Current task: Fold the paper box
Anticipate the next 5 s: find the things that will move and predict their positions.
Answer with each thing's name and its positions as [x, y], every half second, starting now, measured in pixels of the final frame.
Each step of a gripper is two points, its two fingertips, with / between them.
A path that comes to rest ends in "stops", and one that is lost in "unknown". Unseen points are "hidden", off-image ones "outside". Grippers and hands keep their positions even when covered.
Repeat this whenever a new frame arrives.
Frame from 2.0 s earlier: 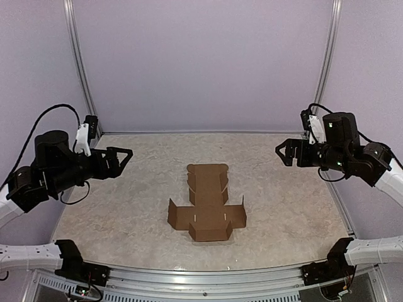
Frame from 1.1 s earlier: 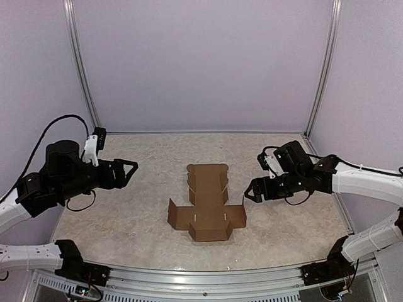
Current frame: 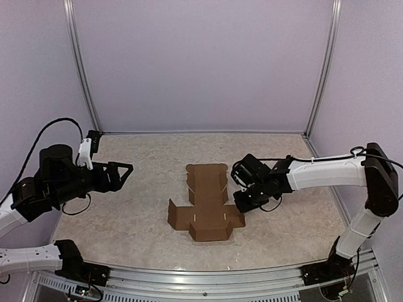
brown cardboard box blank: [207, 205] [204, 214] [204, 217] [205, 221] [205, 223] [205, 223] [205, 223] [205, 223] [205, 223] [205, 223] [205, 218]
robot's left gripper: [111, 167]/[132, 167] [109, 168]/[130, 169] [102, 163]/[123, 163] [102, 164]/[123, 164] [101, 165]/[122, 164] [102, 165]/[124, 165] [107, 163]/[130, 165] [113, 164]/[135, 166] [114, 166]/[135, 167] stops
robot's right gripper: [237, 207]/[242, 205] [239, 200]/[239, 200] [228, 195]/[228, 195] [221, 189]/[221, 189] [216, 192]/[213, 181] [230, 171]/[235, 153] [258, 174]/[280, 165] [253, 201]/[269, 200] [250, 210]/[262, 212] [248, 211]/[252, 213] [250, 209]/[250, 209]

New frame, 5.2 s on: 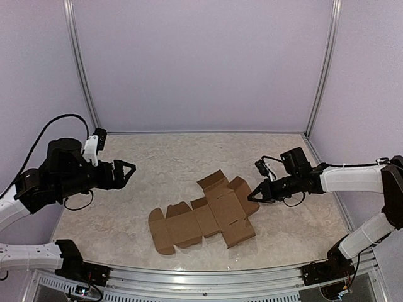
brown cardboard box blank: [205, 216] [208, 199] [212, 205] [210, 216] [211, 224] [212, 227] [210, 229] [208, 229] [208, 230] stops
robot's left gripper: [112, 166]/[134, 167] [110, 161]/[132, 163] [118, 167]/[141, 171] [130, 176]/[152, 178] [140, 182]/[162, 184] [141, 191]/[159, 193] [155, 196]/[160, 196] [169, 197]/[170, 197] [176, 204]/[176, 204] [179, 207]/[179, 207] [180, 210]/[180, 210]
robot's right gripper: [249, 198]/[249, 198] [241, 171]/[241, 171] [233, 170]/[233, 170] [217, 179]/[217, 179] [216, 189]/[216, 189] [216, 192]/[216, 192] [214, 194]/[214, 194] [211, 199]/[211, 199] [213, 197]/[213, 197] [213, 196]/[213, 196] [211, 203]/[211, 203]

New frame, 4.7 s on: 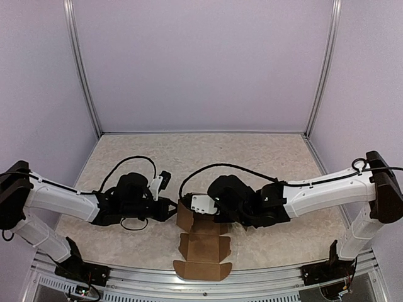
brown cardboard box blank: [207, 230] [207, 234] [207, 237] [208, 238] [207, 239] [208, 240] [213, 240] [208, 232] [210, 233] stops
robot's left gripper: [180, 208]/[180, 208] [180, 211]/[180, 211] [179, 219]/[179, 219] [178, 218]/[178, 218] [174, 216]/[178, 218] [160, 211]/[171, 217] [162, 206]/[170, 213] [168, 212]/[175, 219] [173, 211]/[179, 218] [178, 214]/[184, 221] [181, 215]/[188, 222]
robot's right gripper: [212, 198]/[212, 198] [210, 205]/[210, 205] [211, 206]/[211, 206] [211, 208]/[211, 208] [212, 209]/[212, 209] [214, 210]/[214, 210] [217, 210]/[217, 210] [211, 204]/[211, 204] stops

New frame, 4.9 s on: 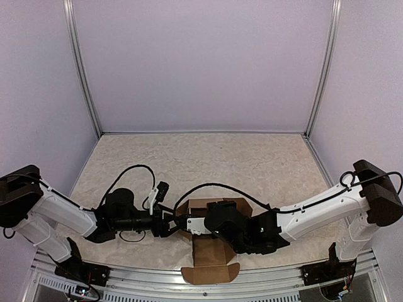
brown cardboard box blank: [212, 235] [211, 235] [209, 236] [207, 237] [205, 240] [205, 241] [205, 239] [204, 235] [203, 232] stops
robot's left gripper: [181, 215]/[187, 222] [183, 214]/[191, 221] [182, 214]/[191, 219] [186, 214]/[194, 219] [184, 217]/[195, 222] [183, 218]/[193, 223] [183, 221]/[192, 226] [179, 218]/[189, 222] [181, 213]/[190, 216] [186, 208]/[192, 210] [188, 206]/[188, 206]

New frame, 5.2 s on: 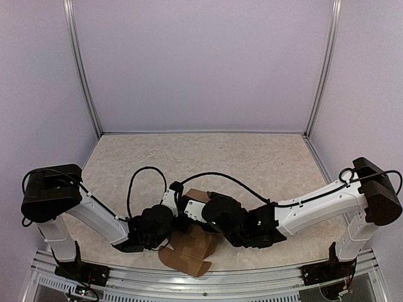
brown cardboard box blank: [200, 230] [204, 223] [210, 232] [210, 231] [213, 235] [215, 236] [214, 237] [215, 237] [215, 237] [211, 235] [210, 231]
robot's left gripper: [188, 203]/[189, 203] [196, 196]/[196, 196] [212, 204]/[212, 204] [214, 206]/[215, 206] [219, 208]/[219, 209] [217, 210]/[220, 213] [215, 210]/[220, 215] [219, 205]/[224, 211] [222, 208]/[222, 208] [217, 209]/[217, 209] [219, 201]/[219, 202]
robot's right gripper: [202, 208]/[209, 193] [213, 196]/[225, 177] [232, 184]/[232, 183] [222, 190]/[222, 190] [215, 193]/[215, 193] [214, 198]/[214, 198] [213, 199]/[213, 199] [213, 199]/[213, 199] [214, 199]/[214, 199] [232, 179]/[232, 179] [243, 200]/[243, 200]

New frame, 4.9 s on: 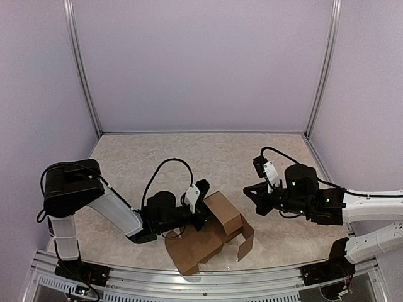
brown cardboard box blank: [210, 231] [210, 231] [208, 233] [211, 231] [210, 224] [211, 216] [209, 214] [204, 215] [200, 220] stops
robot's left gripper: [218, 204]/[218, 204] [221, 203]/[221, 204] [221, 206]/[221, 207] [221, 205]/[221, 205] [211, 196]/[211, 197] [205, 187]/[206, 187] [195, 188]/[195, 188] [182, 194]/[183, 194] [178, 203]/[178, 203] [184, 200]/[185, 200] [186, 196]/[187, 196]
robot's right gripper: [244, 190]/[244, 190] [236, 204]/[236, 204] [226, 211]/[226, 211] [229, 207]/[229, 207] [256, 182]/[256, 182] [261, 183]/[271, 178] [257, 189]/[269, 183] [237, 190]/[241, 187] [231, 186]/[244, 179] [247, 189]/[259, 180] [240, 201]/[246, 195]

